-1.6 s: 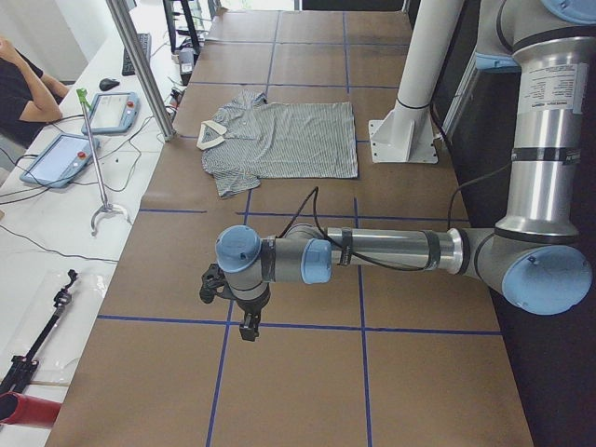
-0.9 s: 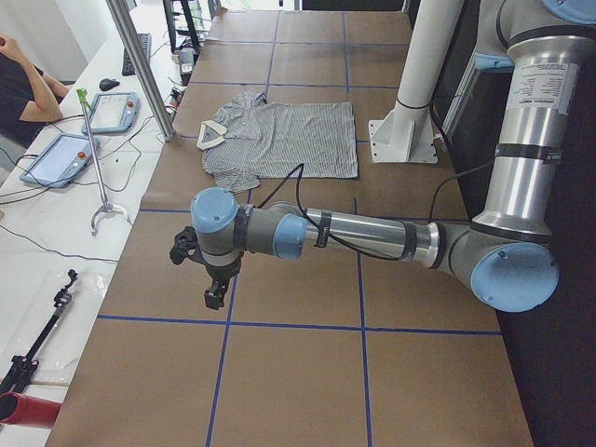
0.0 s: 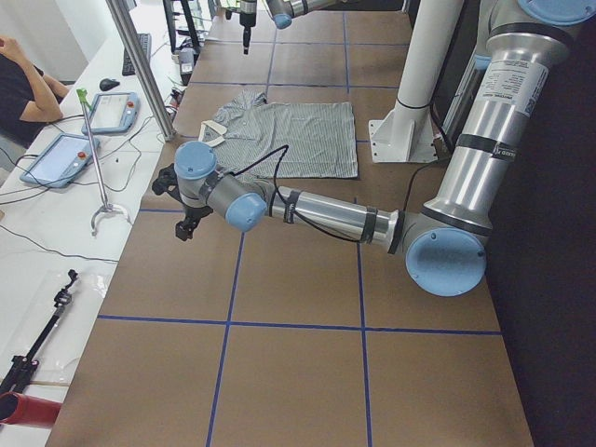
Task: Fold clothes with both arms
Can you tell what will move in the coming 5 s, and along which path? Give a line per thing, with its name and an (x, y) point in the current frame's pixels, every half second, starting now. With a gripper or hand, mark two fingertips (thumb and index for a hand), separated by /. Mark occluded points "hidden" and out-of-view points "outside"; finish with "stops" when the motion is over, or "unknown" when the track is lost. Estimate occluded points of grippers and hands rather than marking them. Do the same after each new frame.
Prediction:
human hand: (0, 45)/(2, 37) (9, 44)/(9, 37) (18, 44)/(17, 37) (24, 44)/(22, 36) (13, 44)/(12, 37) (2, 45)/(2, 38) stops
robot's left gripper: (190, 236)/(209, 213) (197, 216)/(211, 193) (199, 203)/(211, 181) (200, 200)/(212, 177) (201, 200)/(212, 177) (201, 200)/(212, 177) (201, 199)/(213, 176) (202, 199)/(213, 176) (202, 196)/(214, 173) (207, 189)/(217, 167) (227, 182)/(229, 161)
robot's right gripper: (248, 57)/(249, 50) (243, 89)/(244, 80) (246, 97)/(247, 87) (247, 98)/(248, 89) (246, 97)/(246, 91) (242, 94)/(242, 94) (241, 94)/(241, 94) (241, 104)/(241, 104) (234, 117)/(234, 115) (234, 120)/(235, 109) (247, 99)/(250, 87)

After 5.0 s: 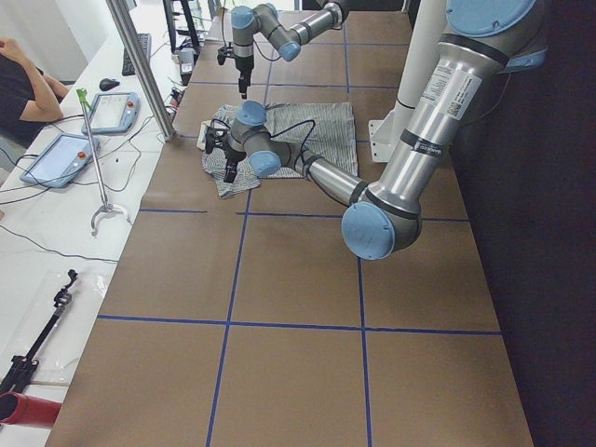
robot's left gripper: (227, 183)/(229, 162) (227, 198)/(225, 180) (229, 201)/(226, 184) (229, 201)/(226, 186) (226, 194)/(225, 189) (226, 174)/(226, 173) (229, 157)/(229, 156) (229, 147)/(229, 146) (229, 146)/(226, 135) (241, 154)/(240, 137) (264, 150)/(267, 133)
robot's right gripper: (247, 99)/(251, 87) (261, 84)/(264, 74) (263, 82)/(266, 72) (263, 83)/(266, 72) (263, 83)/(266, 73) (263, 84)/(266, 73) (263, 85)/(266, 74) (263, 85)/(266, 75) (263, 85)/(266, 75) (265, 85)/(269, 75) (300, 90)/(303, 80)

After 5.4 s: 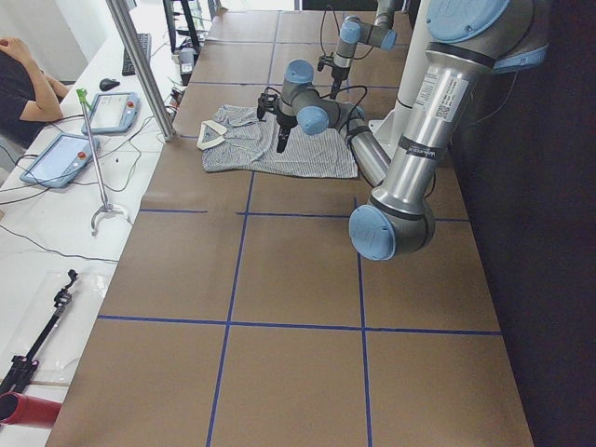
robot's left gripper: (279, 153)/(283, 134) (282, 147)/(286, 128) (284, 144)/(287, 124) (284, 143)/(287, 123) (285, 145)/(287, 125) (312, 155)/(307, 137) (348, 171)/(338, 156) (355, 178)/(344, 163) (360, 181)/(349, 167) (362, 182)/(352, 170) (358, 179)/(355, 175)
robot's right gripper: (331, 105)/(335, 95) (342, 108)/(345, 98) (344, 109)/(347, 99) (346, 108)/(348, 104) (347, 106)/(347, 106) (347, 103)/(347, 103) (347, 100)/(347, 100) (345, 98)/(345, 98) stops

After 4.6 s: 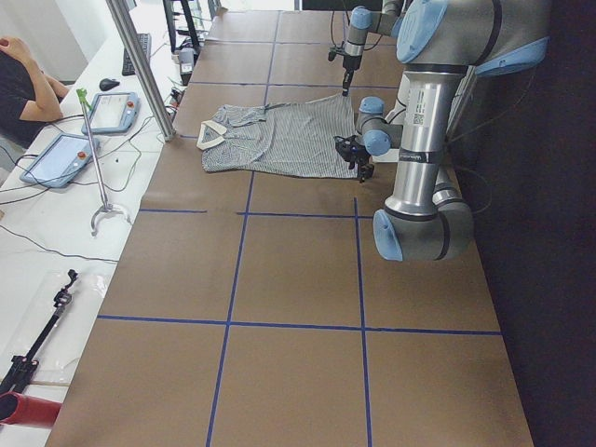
striped polo shirt: (280, 138) (280, 137) (280, 137) (292, 134) (303, 131) (311, 134) (313, 136) (303, 138) (293, 140) (290, 141) (288, 142)
robot's left gripper: (362, 182)/(352, 170) (357, 178)/(356, 176) (355, 172)/(355, 172) (356, 160)/(356, 160) (383, 144)/(383, 144) (404, 134)/(403, 133) (376, 134)/(376, 134) (341, 139)/(341, 139) (308, 142)/(308, 141) (279, 160)/(279, 160) (273, 165)/(273, 164)
robot's right gripper: (345, 97)/(345, 96) (345, 96)/(345, 96) (345, 96)/(345, 95) (351, 90)/(351, 90) (367, 76)/(367, 76) (372, 72)/(372, 72) (348, 75)/(348, 75) (314, 76)/(314, 76) (282, 80)/(282, 80) (264, 87)/(264, 87) (259, 92)/(259, 92)

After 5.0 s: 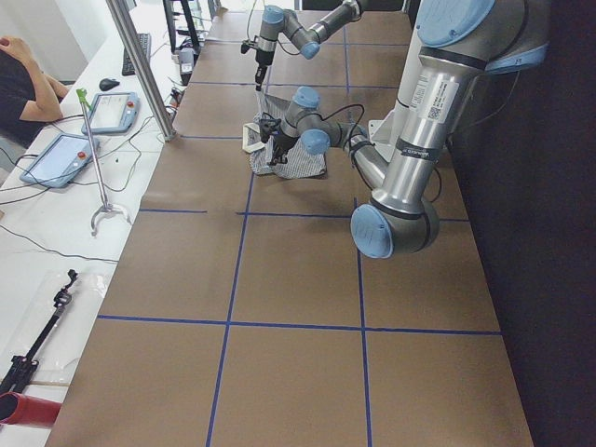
robot's left gripper: (273, 165)/(273, 164) (269, 165)/(268, 164) (263, 167)/(261, 160) (265, 168)/(262, 149) (270, 159)/(267, 140) (271, 153)/(268, 134) (272, 151)/(269, 131) (273, 148)/(270, 129) (275, 145)/(272, 125) stops
robot's right gripper: (259, 92)/(259, 92) (258, 93)/(258, 92) (258, 95)/(260, 92) (259, 94)/(263, 87) (279, 96)/(286, 89) (298, 103)/(305, 94) (303, 106)/(309, 97) (308, 109)/(314, 100) (311, 111)/(317, 101) (314, 111)/(317, 105) (318, 106)/(319, 106)

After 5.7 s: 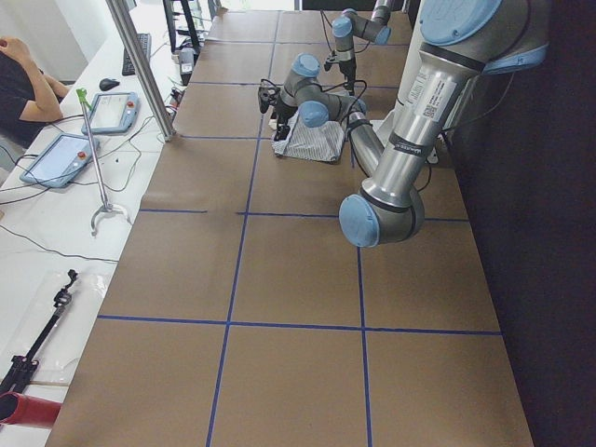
striped polo shirt: (310, 128) (315, 125) (316, 125) (316, 125) (315, 125) (314, 124) (313, 124) (309, 125) (301, 129) (291, 134) (281, 139)
robot's left gripper: (276, 141)/(273, 121) (280, 140)/(277, 120) (305, 144)/(299, 126) (340, 153)/(328, 139) (344, 160)/(331, 148) (342, 162)/(330, 152) (335, 157)/(334, 157) (318, 156)/(318, 155) (289, 159)/(288, 158) (254, 153)/(254, 153) (230, 147)/(230, 146)
robot's right gripper: (353, 96)/(353, 95) (368, 97)/(370, 93) (350, 96)/(356, 88) (329, 86)/(335, 81) (321, 81)/(327, 77) stops

